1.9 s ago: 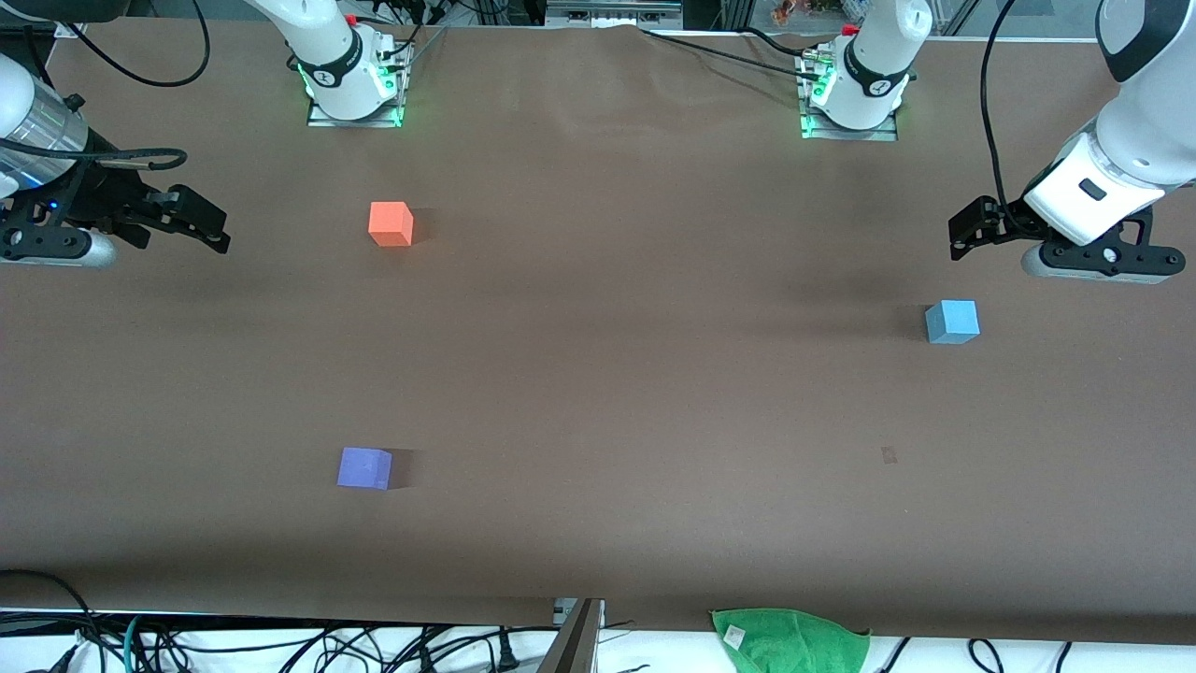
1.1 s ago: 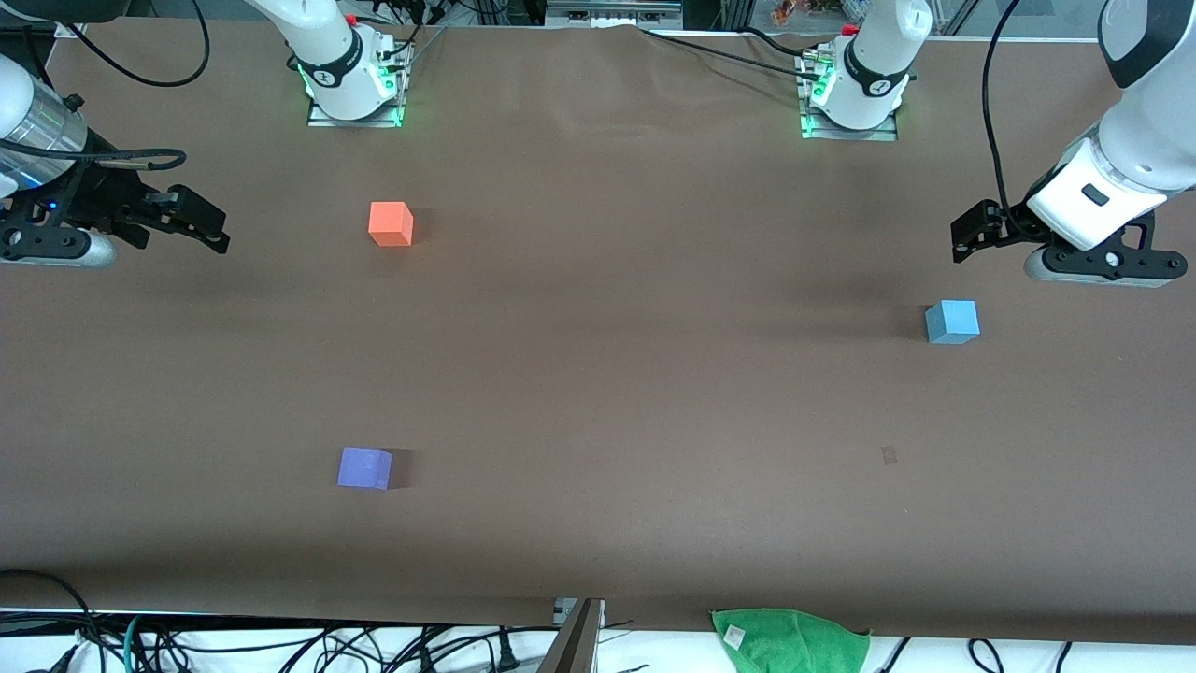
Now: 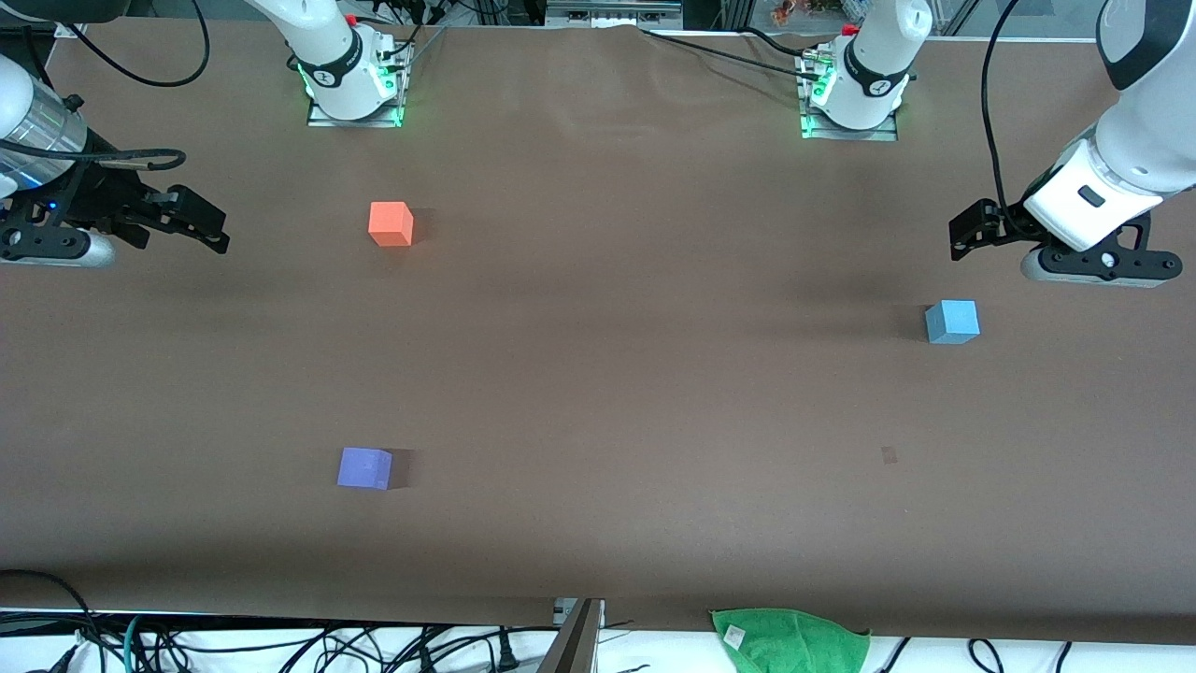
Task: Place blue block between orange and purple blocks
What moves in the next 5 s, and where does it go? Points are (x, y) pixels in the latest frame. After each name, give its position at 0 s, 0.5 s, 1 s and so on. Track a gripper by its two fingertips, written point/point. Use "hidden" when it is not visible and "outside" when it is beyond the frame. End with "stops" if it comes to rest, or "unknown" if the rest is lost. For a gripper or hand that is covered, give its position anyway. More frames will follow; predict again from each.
light blue block: (953, 322) (953, 322) (953, 322) (953, 322) (953, 322) (953, 322) (953, 322) (956, 327) (960, 322) (852, 322) hidden
robot's left gripper: (955, 253)/(1028, 258) (939, 265)/(1006, 270) (991, 294)/(1053, 301) (963, 315)/(1018, 322) (951, 327)/(1002, 333) (939, 320)/(987, 325) (929, 319)/(969, 323) (934, 325)/(963, 328) (941, 315)/(973, 320) (833, 313)/(866, 318) (671, 309)/(703, 312)

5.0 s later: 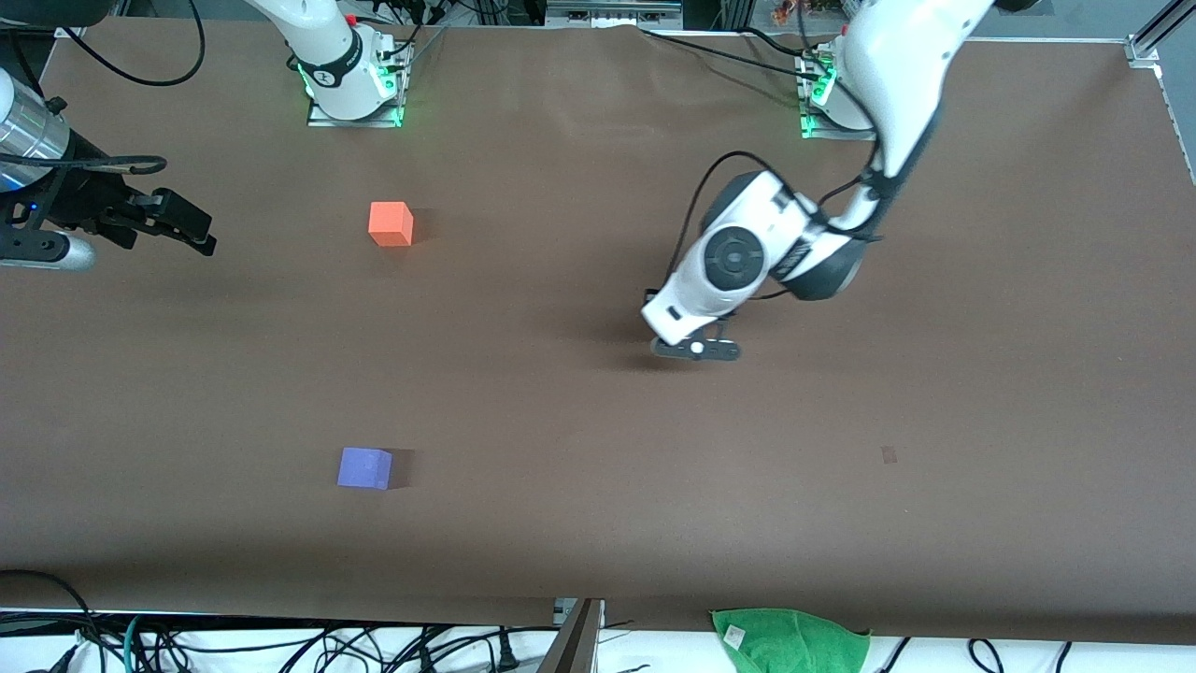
robot's left gripper: (666, 309)/(697, 312) (639, 319)/(669, 321) (621, 316)/(654, 317) (618, 314)/(666, 315) (652, 282)/(709, 279) (807, 293)/(875, 291) (945, 294)/(1020, 297) (994, 291)/(1064, 292) (980, 264)/(1053, 267) stops
robot's right gripper: (137, 242)/(209, 248) (124, 245)/(194, 254) (122, 247)/(192, 257) (129, 271)/(198, 281) (174, 286)/(244, 291) (309, 315)/(373, 316) (500, 322)/(557, 326) (605, 324)/(656, 331) (619, 316)/(668, 320) (610, 323)/(659, 326) (618, 331)/(648, 332)

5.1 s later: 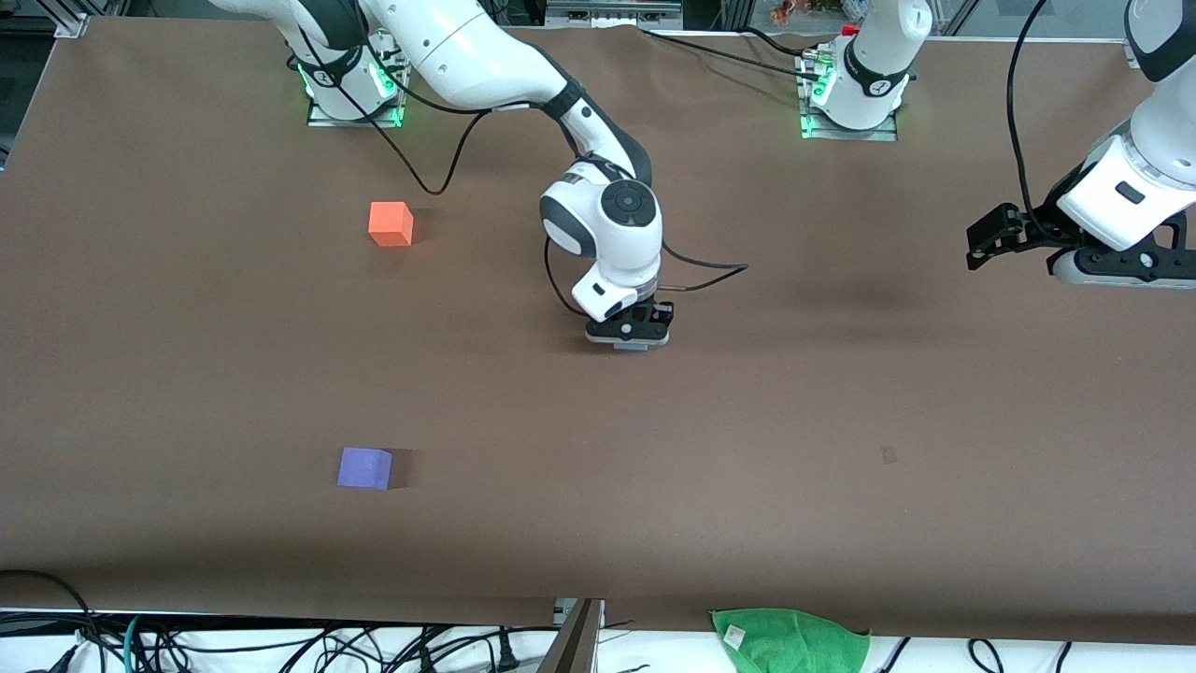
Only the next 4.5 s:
light blue block: (634, 329) (556, 367) (402, 356) (389, 342) stops
robot's right gripper: (615, 335)/(645, 337) (542, 369)/(574, 369) (379, 367)/(411, 366) (375, 349)/(404, 348) (372, 347)/(400, 348) (361, 348)/(400, 349) (350, 348)/(400, 349) (282, 299)/(343, 299) (209, 247)/(273, 249) (206, 247)/(273, 246)

